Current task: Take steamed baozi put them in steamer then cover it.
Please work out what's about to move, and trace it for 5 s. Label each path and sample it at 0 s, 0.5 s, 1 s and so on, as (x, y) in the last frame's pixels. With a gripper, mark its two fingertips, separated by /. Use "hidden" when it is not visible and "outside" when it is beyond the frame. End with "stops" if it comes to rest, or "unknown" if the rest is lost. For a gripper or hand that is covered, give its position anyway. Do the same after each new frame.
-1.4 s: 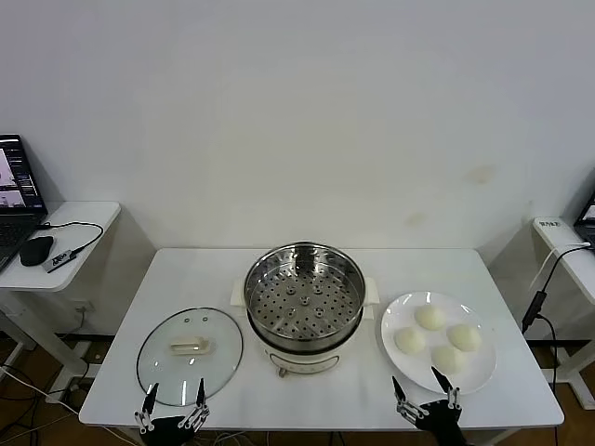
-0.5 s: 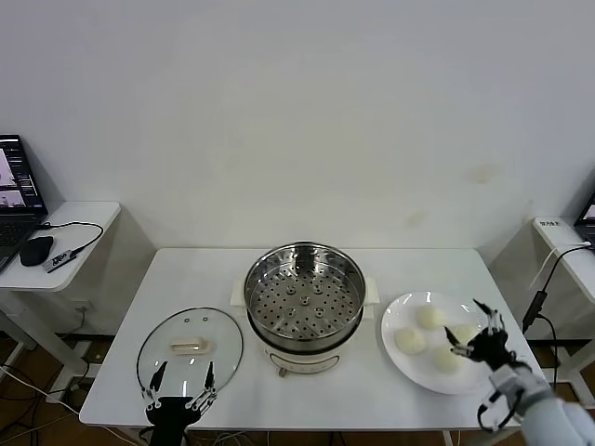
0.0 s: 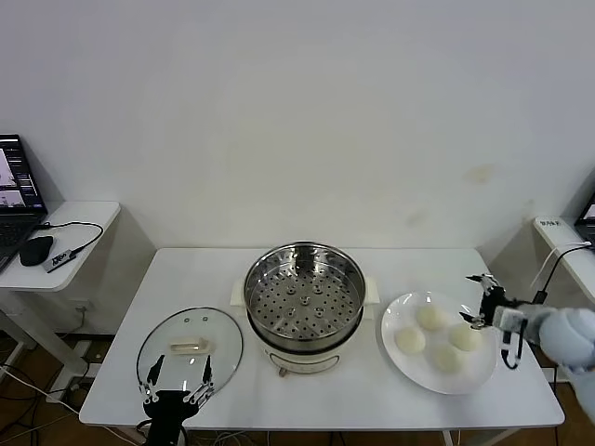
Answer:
white baozi: (430, 317) (430, 317) (430, 317) (430, 313) (430, 295) (430, 277) (399, 242) (331, 238) (302, 264) stops
robot's left gripper: (167, 354)/(212, 355) (164, 349)/(209, 351) (164, 349)/(208, 352) (161, 346)/(206, 349) (159, 345)/(204, 348) (162, 343)/(207, 346) (162, 337)/(206, 341) (153, 332)/(199, 336) stops
robot's right gripper: (464, 278)/(457, 312) (450, 293)/(455, 325) (442, 300)/(449, 331) (431, 305)/(437, 333) (431, 309)/(434, 327) (435, 280)/(439, 300) (392, 230)/(397, 252) (324, 231)/(334, 252) (295, 258)/(312, 272) (293, 265)/(312, 275) (292, 255)/(321, 273)

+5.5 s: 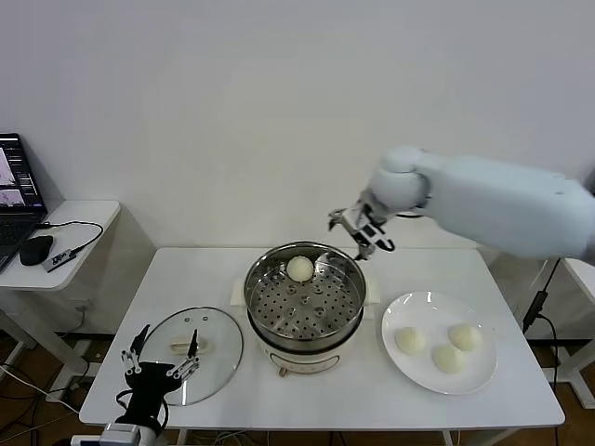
white baozi: (410, 340) (410, 340) (410, 340) (410, 340) (410, 340) (411, 335) (381, 312) (343, 286) (305, 259) (286, 278) (271, 293)
robot's left gripper: (151, 324)/(198, 329) (151, 322)/(196, 329) (148, 324)/(193, 330) (144, 325)/(189, 331) (141, 325)/(187, 331) (141, 326)/(187, 331) (147, 321)/(192, 327) (145, 318)/(191, 324) (137, 316)/(184, 321) stops
robot's right gripper: (338, 233)/(359, 263) (413, 276)/(425, 312) (427, 312)/(438, 347) (422, 320)/(430, 353) (407, 324)/(415, 355) (407, 328)/(412, 350) (418, 297)/(423, 320) (379, 245)/(383, 270) (305, 251)/(309, 276) (276, 276)/(279, 299) (273, 277)/(278, 308)

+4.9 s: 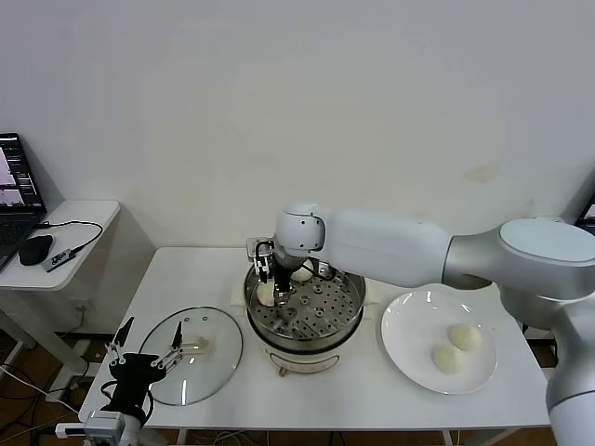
white baozi: (449, 359) (449, 359) (449, 359) (449, 359) (449, 359) (449, 359) (449, 359) (451, 340) (439, 303) (393, 265) (340, 270)
robot's left gripper: (135, 315)/(182, 320) (136, 314)/(183, 319) (142, 319)/(189, 324) (148, 326)/(194, 332) (145, 330)/(191, 336) (141, 331)/(187, 336) (141, 330)/(187, 335) (141, 328)/(188, 333) (145, 324)/(191, 329) (141, 322)/(188, 328) (132, 323)/(179, 327)
robot's right gripper: (272, 280)/(276, 307) (298, 258)/(307, 292) (379, 267)/(391, 302) (448, 309)/(460, 345) (458, 335)/(469, 371) (449, 342)/(460, 377) (445, 347)/(453, 375) (449, 339)/(456, 364) (440, 294)/(447, 320) (388, 244)/(395, 271) (324, 264)/(337, 289)

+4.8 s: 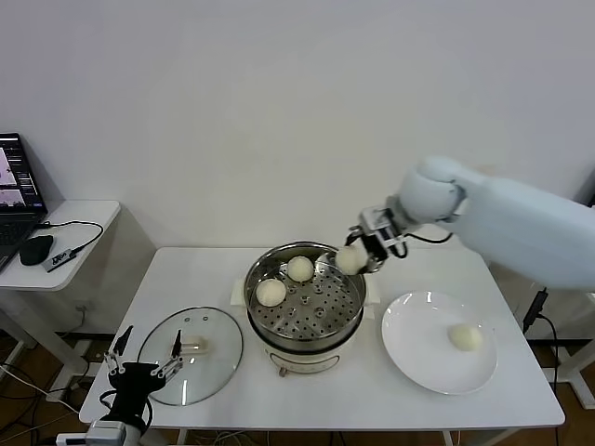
white baozi: (351, 259) (324, 286) (296, 312) (293, 317) stops
white baozi: (465, 336) (465, 336) (465, 336) (465, 336) (465, 336) (465, 336) (465, 336) (465, 336) (465, 336) (463, 330) (456, 299)
robot's right gripper: (347, 249)/(358, 275) (300, 288)/(318, 310) (285, 306)/(308, 323) (280, 307)/(310, 328) (301, 275)/(330, 302) (378, 259)/(396, 293) (444, 289)/(454, 323) (469, 313)/(477, 346) (466, 322)/(473, 353) (464, 324)/(469, 348) (455, 291)/(460, 315)

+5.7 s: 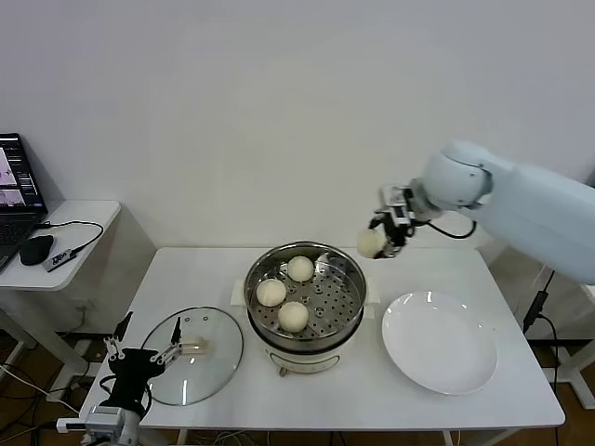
white baozi: (373, 243) (331, 265) (325, 285) (325, 290) stops
robot's left gripper: (134, 310)/(181, 315) (130, 312)/(177, 317) (131, 313)/(177, 318) (131, 314)/(177, 318) (131, 313)/(177, 317) (135, 315)/(180, 319) (138, 323)/(182, 326) (137, 329)/(176, 344) (173, 333)/(186, 356) (181, 330)/(185, 353) (183, 315)/(186, 337)
robot's right gripper: (372, 232)/(377, 259) (333, 258)/(336, 284) (329, 277)/(331, 302) (329, 275)/(330, 306) (330, 262)/(331, 297) (344, 248)/(332, 283) (374, 241)/(344, 265) (437, 296)/(401, 305) (474, 333)/(436, 336) (482, 350)/(443, 350) (479, 357)/(441, 357)

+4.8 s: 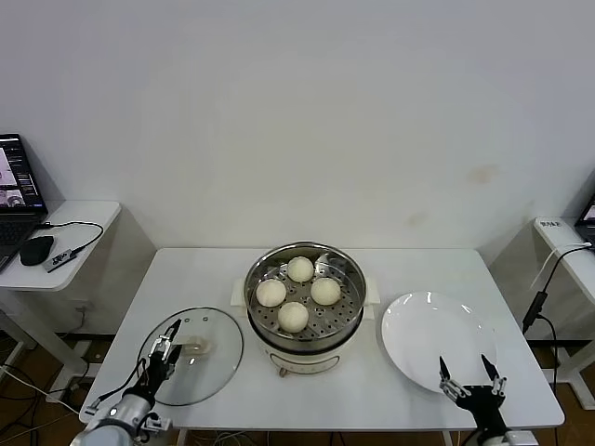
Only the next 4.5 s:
round glass lid: (190, 356) (190, 356) (190, 356) (184, 354) (165, 343) (141, 317) (187, 292) (228, 291) (269, 290) (303, 290)
robot's left gripper: (182, 320)/(185, 342) (183, 308)/(187, 330) (184, 313)/(188, 329) (186, 320)/(187, 323) (168, 310)/(169, 312) (138, 281)/(139, 284) (176, 251)/(177, 254) (237, 241)/(238, 244) (280, 242)/(281, 244) (300, 248)/(300, 251)
robot's right gripper: (481, 354)/(442, 355) (477, 359)/(439, 359) (473, 360)/(434, 361) (469, 358)/(431, 360) (461, 353)/(423, 356) (459, 351)/(421, 355) (454, 353)/(416, 358) (442, 356)/(405, 363) (438, 359)/(402, 367) (436, 359)/(400, 367)

